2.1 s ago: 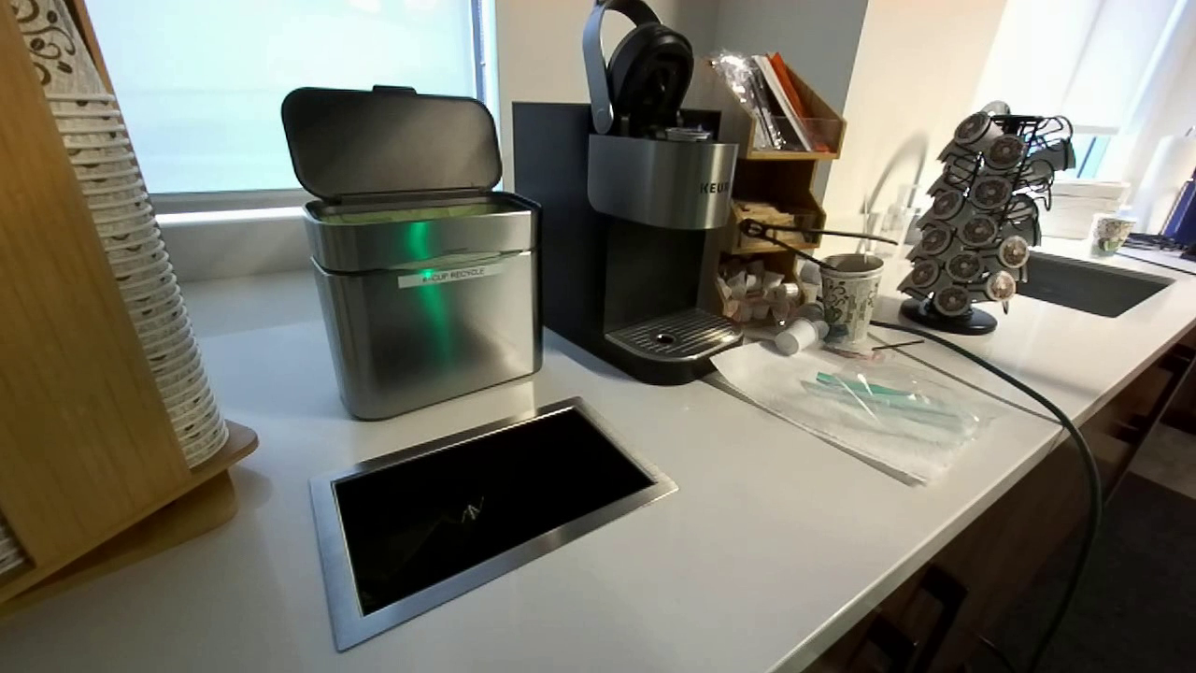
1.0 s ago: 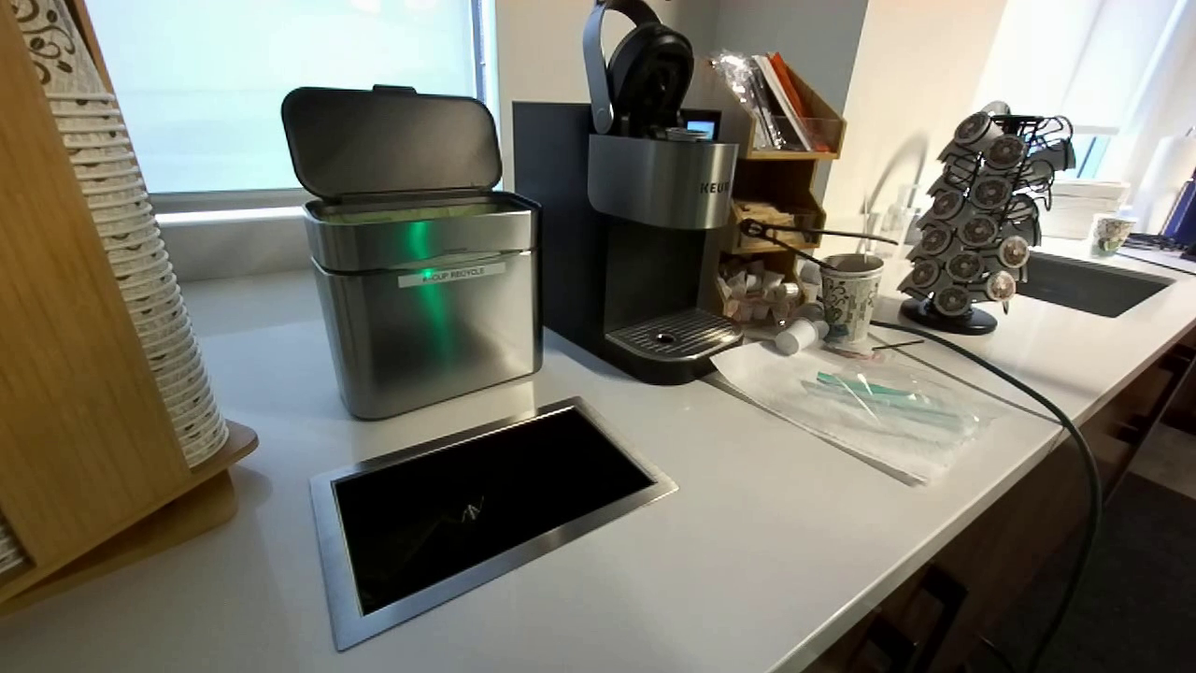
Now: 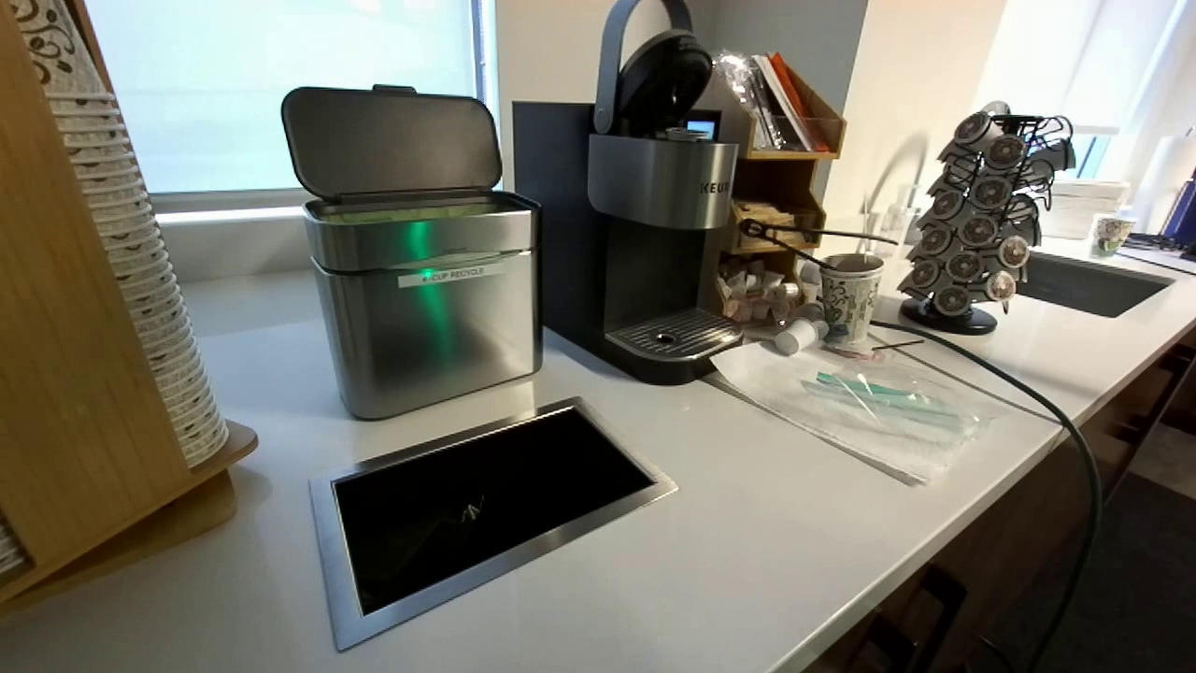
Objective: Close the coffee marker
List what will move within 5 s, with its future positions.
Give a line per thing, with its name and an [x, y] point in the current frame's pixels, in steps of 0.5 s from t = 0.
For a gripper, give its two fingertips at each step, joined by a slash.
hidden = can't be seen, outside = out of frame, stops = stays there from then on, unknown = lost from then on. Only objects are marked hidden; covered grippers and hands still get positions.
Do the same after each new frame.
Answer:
black two-finger robot gripper: outside outside outside outside outside outside [574, 4]/[650, 9] [586, 3]/[664, 11] [604, 3]/[683, 13] [621, 2]/[701, 15] [624, 10]/[704, 23]

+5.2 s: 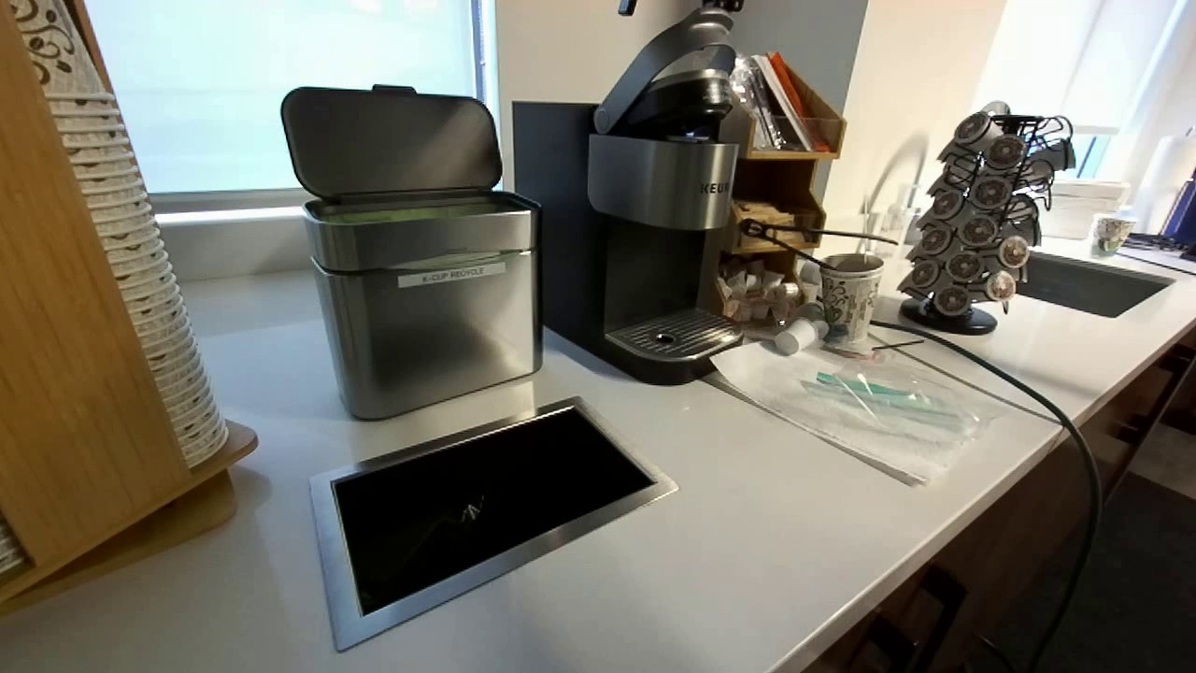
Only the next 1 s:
black coffee maker lid with silver handle: [669, 80] [669, 121] [669, 123]
black two-finger robot gripper: [624, 13]/[705, 26] [650, 81]/[722, 96] [619, 22]/[684, 52]

